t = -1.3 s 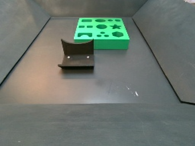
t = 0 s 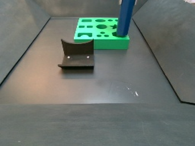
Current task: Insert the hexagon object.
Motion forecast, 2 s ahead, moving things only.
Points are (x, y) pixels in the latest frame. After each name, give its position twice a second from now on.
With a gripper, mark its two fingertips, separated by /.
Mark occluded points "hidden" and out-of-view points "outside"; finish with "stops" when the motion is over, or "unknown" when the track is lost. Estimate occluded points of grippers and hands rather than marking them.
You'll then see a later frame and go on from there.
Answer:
blue hexagonal peg: (126, 14) (123, 17) (121, 19) (121, 22) (121, 24)
robot gripper: (120, 5)/(135, 5) (117, 8)/(132, 8) (115, 11)/(129, 12) (116, 14)/(130, 15) (115, 16)/(129, 17)

